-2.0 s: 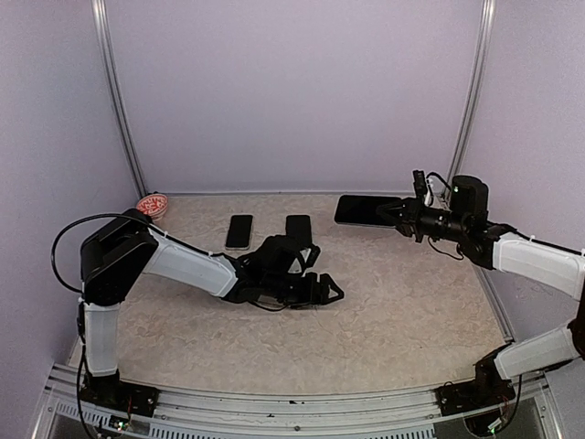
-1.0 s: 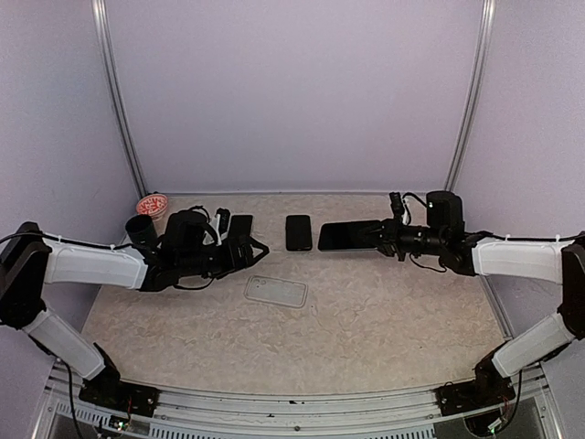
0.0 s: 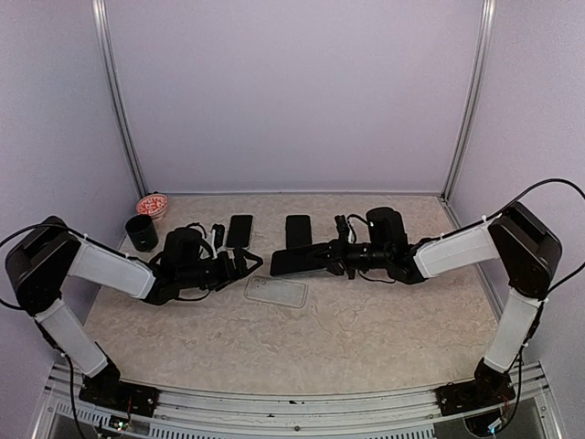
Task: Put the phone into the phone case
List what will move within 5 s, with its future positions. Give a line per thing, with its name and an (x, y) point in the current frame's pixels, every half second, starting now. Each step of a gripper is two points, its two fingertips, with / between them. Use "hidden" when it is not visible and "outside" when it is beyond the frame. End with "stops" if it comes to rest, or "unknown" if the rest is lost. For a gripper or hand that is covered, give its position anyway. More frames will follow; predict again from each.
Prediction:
black smartphone: (301, 260) (290, 268) (286, 274) (283, 280) (282, 281) (280, 283) (279, 283) (278, 283) (279, 286) (278, 288) (276, 282)
robot's left gripper: (239, 273)/(261, 261) (242, 280)/(262, 267) (243, 287)/(261, 274) (247, 290)/(265, 276) (248, 292)/(266, 278) (248, 291)/(266, 278) (249, 289)/(267, 276) (249, 288)/(267, 275) (250, 291)/(268, 277) (254, 289)/(269, 276) (263, 285)/(273, 276)
robot's right gripper: (308, 258)/(309, 259) (297, 265)/(298, 267) (292, 274)/(293, 275) (290, 278)/(291, 280) (289, 280)/(290, 282) (287, 282)/(288, 284) (285, 282)/(286, 284) (285, 283)/(286, 284) (287, 285)/(288, 286) (287, 287)/(287, 288) (287, 281)/(287, 282)

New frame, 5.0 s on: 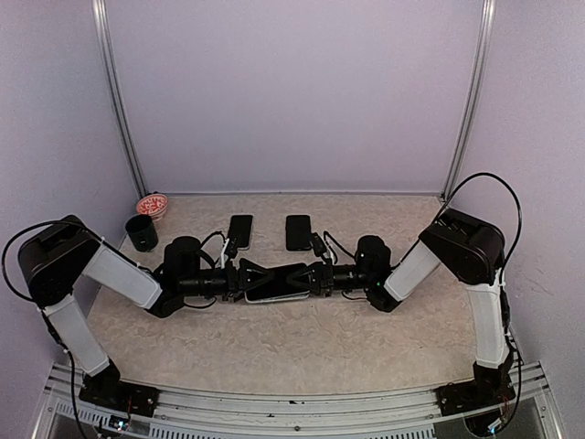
robot's left gripper: (264, 285)/(273, 275) (269, 281)/(274, 276) (271, 281)/(273, 278) (272, 280)/(274, 278) (273, 279)/(275, 278) (273, 280)/(274, 278) (273, 280)/(274, 278) (271, 281)/(272, 280) (269, 276)/(270, 275) (275, 280)/(274, 280) (279, 283)/(279, 283)
robot's right gripper: (287, 281)/(287, 281) (289, 277)/(289, 278) (290, 277)/(290, 278) (293, 275)/(292, 276) (295, 274)/(295, 275) (302, 267)/(302, 270) (311, 265)/(312, 267) (322, 257)/(323, 258) (324, 270)/(326, 271) (326, 275)/(325, 276) (327, 275)/(323, 275)

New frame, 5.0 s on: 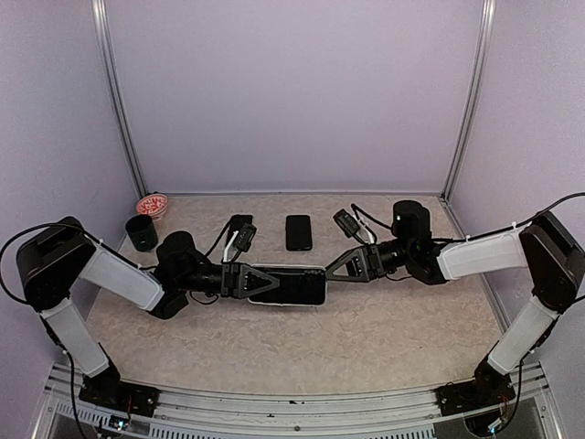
black smartphone: (287, 285) (288, 287) (287, 287) (285, 284) (285, 282) (283, 276) (283, 275) (283, 274) (282, 273) (281, 274) (283, 278)
clear phone case: (287, 285) (288, 287) (287, 287) (285, 284) (285, 282) (283, 276) (283, 275) (283, 274) (282, 273) (281, 274) (283, 278)
robot's left gripper: (279, 283)/(279, 283) (280, 284)/(279, 284) (279, 283)/(278, 283) (278, 279)/(278, 279) (278, 277)/(278, 277) (276, 271)/(275, 271) (276, 270)/(275, 270) (275, 269)/(275, 269) (274, 268)/(274, 268) (274, 271)/(274, 271) (274, 274)/(274, 274)
robot's right gripper: (326, 276)/(322, 276) (323, 284)/(320, 284) (321, 284)/(319, 284) (318, 283)/(317, 283) (318, 284)/(316, 283) (318, 286)/(315, 286) (314, 287)/(313, 286) (313, 291)/(313, 290) (312, 288)/(312, 288) (313, 280)/(316, 278) (324, 266)/(330, 256)

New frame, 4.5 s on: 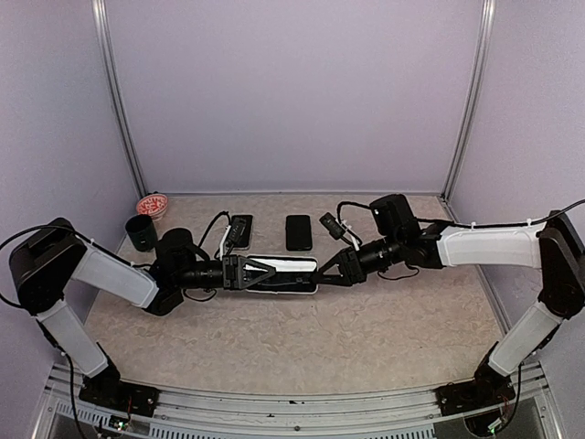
black smartphone: (282, 274) (283, 278) (285, 282) (288, 287) (292, 292) stops
clear phone case: (282, 274) (283, 278) (285, 282) (288, 287) (292, 292) stops
robot's left gripper: (274, 271)/(274, 271) (274, 274)/(274, 274) (278, 280)/(278, 279) (285, 280)/(286, 280) (290, 290)/(291, 289) stops
robot's right gripper: (314, 279)/(317, 276) (324, 266)/(331, 255) (318, 275)/(326, 256) (301, 291)/(311, 263) (292, 301)/(303, 268) (287, 306)/(299, 269) (284, 313)/(296, 276) (286, 308)/(301, 270) (285, 311)/(299, 273) (283, 313)/(296, 275) (285, 309)/(300, 271)

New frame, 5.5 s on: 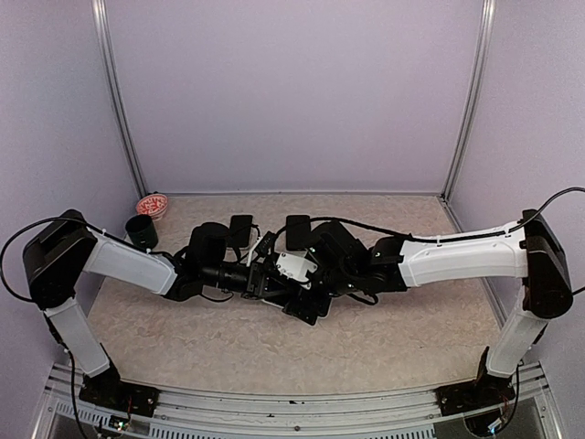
black smartphone: (295, 294) (296, 294) (297, 293) (301, 289) (310, 283) (328, 258) (346, 236) (357, 228) stops
clear phone case: (295, 294) (296, 294) (297, 294) (301, 290) (310, 284) (328, 259) (346, 237) (357, 229) stops
robot's left gripper: (292, 290)/(293, 289) (292, 291)/(293, 290) (292, 292)/(294, 291) (286, 284)/(292, 280) (260, 266)/(269, 258) (251, 265)/(260, 256) (246, 261)/(256, 254) (244, 265)/(254, 258) stops
robot's right gripper: (285, 310)/(300, 272) (287, 311)/(297, 280) (288, 312)/(297, 281) (290, 310)/(300, 280) (298, 296)/(311, 269) (310, 265)/(330, 244) (333, 235)/(357, 225) (343, 235)/(367, 230) (350, 226)/(374, 224) stops

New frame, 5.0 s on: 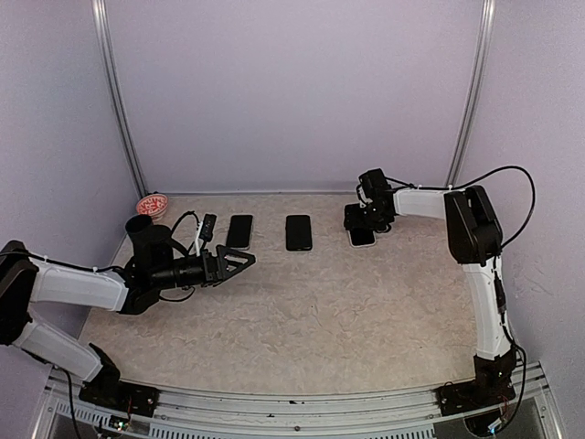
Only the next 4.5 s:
robot's left gripper: (242, 266)/(253, 259) (242, 266)/(253, 259) (242, 266)/(253, 259) (242, 266)/(253, 258) (242, 266)/(253, 258) (238, 263)/(252, 257) (220, 248)/(241, 244) (188, 230)/(214, 224) (153, 244)/(183, 238) (141, 262)/(171, 256)
robot's right gripper: (347, 224)/(370, 225) (346, 224)/(370, 226) (346, 225)/(370, 227) (349, 230)/(373, 232) (349, 231)/(373, 233) (350, 214)/(376, 216) (366, 219)/(396, 216) (390, 231)/(422, 225) (403, 256)/(435, 249) (429, 243)/(460, 239)

